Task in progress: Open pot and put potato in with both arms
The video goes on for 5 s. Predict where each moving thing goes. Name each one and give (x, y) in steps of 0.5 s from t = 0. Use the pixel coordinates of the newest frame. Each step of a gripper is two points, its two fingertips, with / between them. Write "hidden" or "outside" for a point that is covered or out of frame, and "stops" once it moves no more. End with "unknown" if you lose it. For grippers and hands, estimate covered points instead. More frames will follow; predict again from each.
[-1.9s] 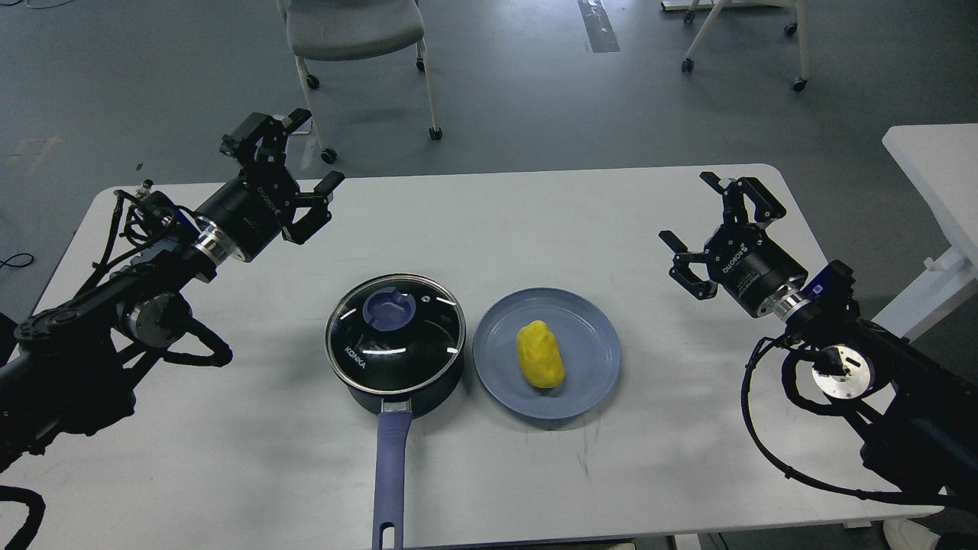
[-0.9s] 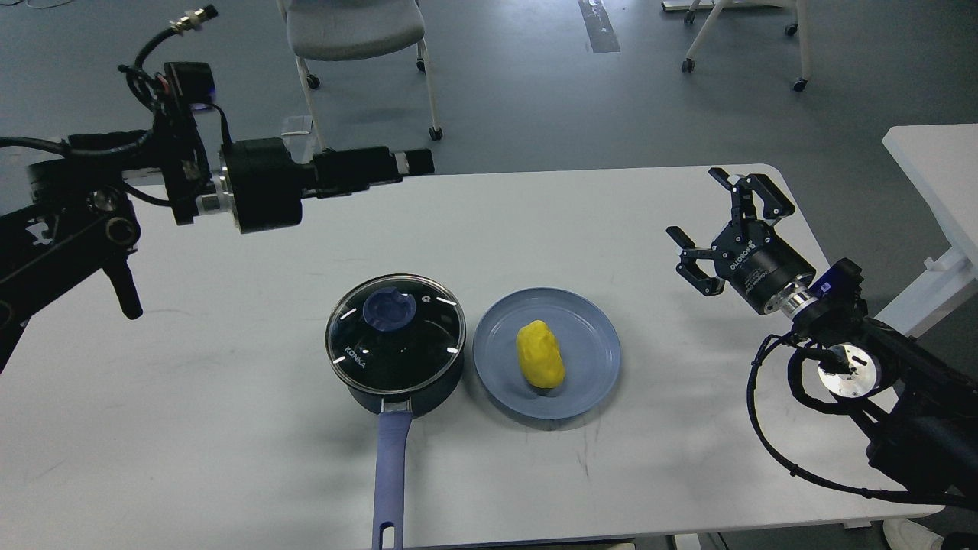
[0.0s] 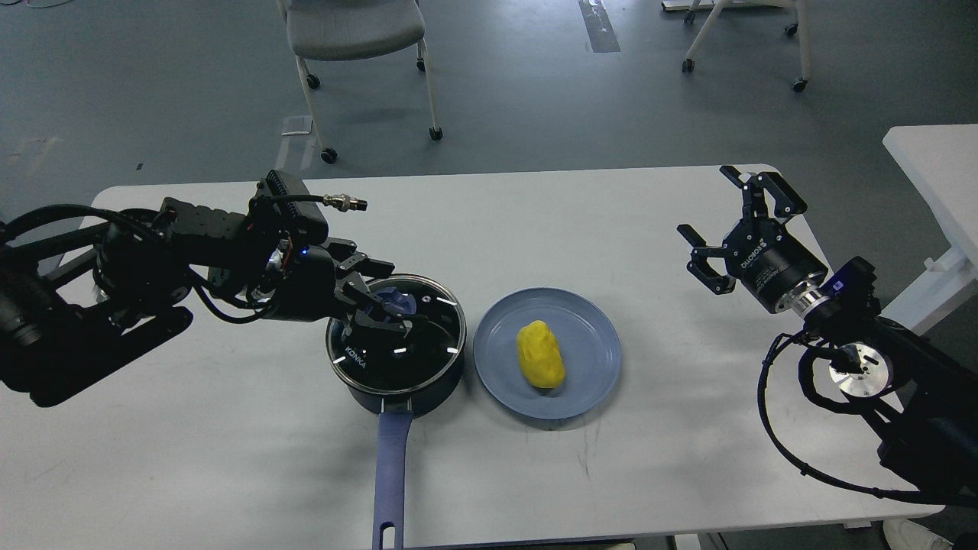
glass lid with blue knob: (396, 333) (396, 333) (396, 333) (363, 305) (284, 312) (244, 327) (232, 345) (225, 361) (228, 368) stops
robot's left gripper: (436, 322)/(407, 273) (428, 329)/(399, 284) (425, 328)/(405, 298) (408, 301)/(391, 274) (295, 303)/(273, 277) (270, 320)/(246, 296) (251, 333)/(226, 311) (254, 350)/(225, 329) (255, 351)/(212, 325) (278, 218)/(244, 232) (298, 187)/(272, 212)
robot's right gripper: (739, 174)/(696, 228) (740, 174)/(697, 228) (742, 172)/(699, 225) (744, 171)/(700, 225) (744, 171)/(700, 225) (743, 172)/(699, 225) (743, 174)/(699, 227) (743, 174)/(699, 227) (743, 174)/(699, 227) (707, 115)/(688, 175) (562, 215)/(604, 216)

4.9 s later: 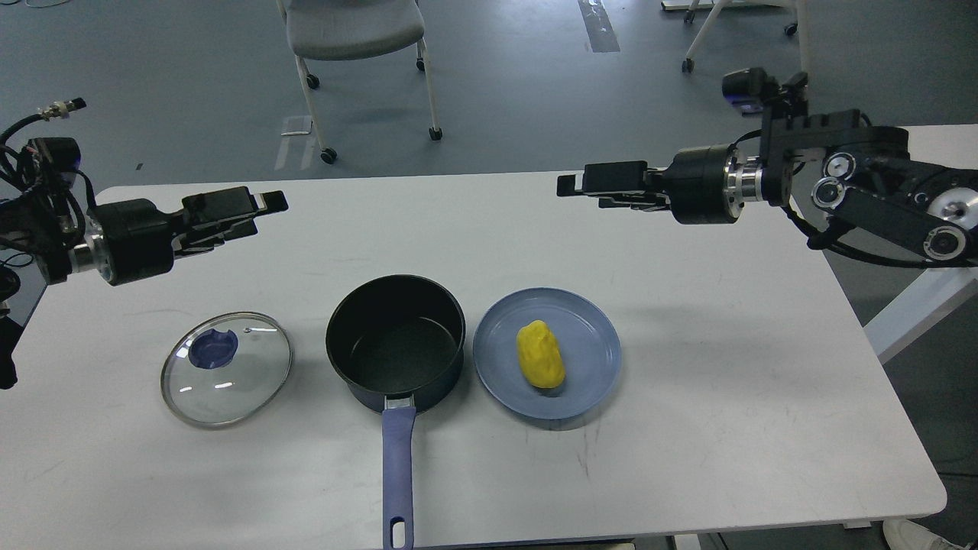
yellow potato: (539, 354) (539, 354) (539, 354) (539, 354) (539, 354) (539, 354) (542, 314) (520, 279) (451, 285) (425, 310) (420, 326)
robot's left gripper: (296, 187)/(270, 212) (299, 172)/(273, 197) (301, 171)/(275, 195) (295, 168)/(268, 193) stops
robot's right gripper: (572, 194)/(611, 205) (554, 320)/(592, 294) (535, 347)/(573, 319) (534, 358)/(572, 328) (532, 364)/(569, 335) (539, 365)/(559, 349) (551, 353)/(559, 347) (529, 269)/(542, 261) (420, 310)/(441, 295) (425, 308)/(458, 289) (410, 301)/(455, 282)

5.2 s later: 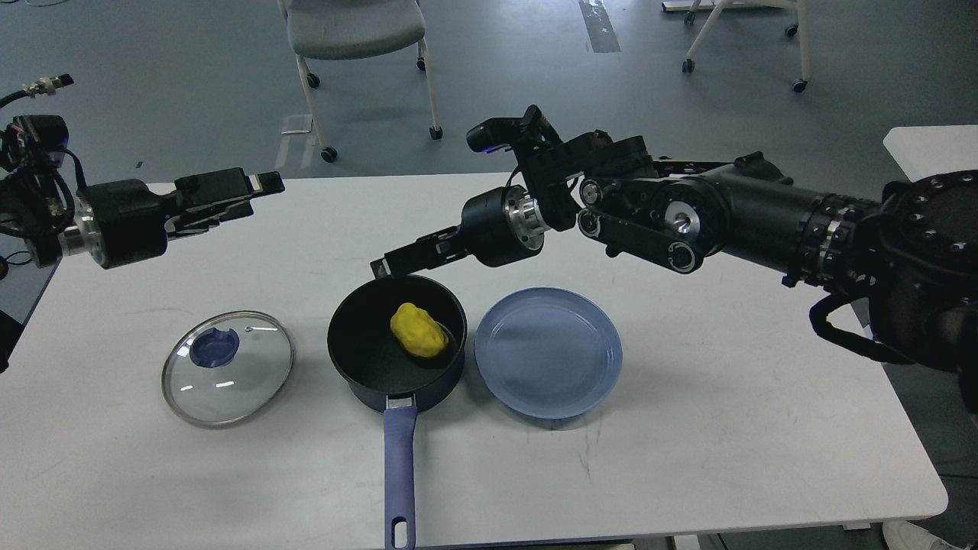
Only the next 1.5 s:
robot's left gripper: (293, 169)/(267, 193) (320, 175)/(295, 200) (315, 129)/(322, 184) (292, 134)/(322, 192)
robot's right gripper: (396, 259)/(443, 246) (592, 67)/(594, 125) (700, 118)/(665, 175) (702, 155)/(664, 208)

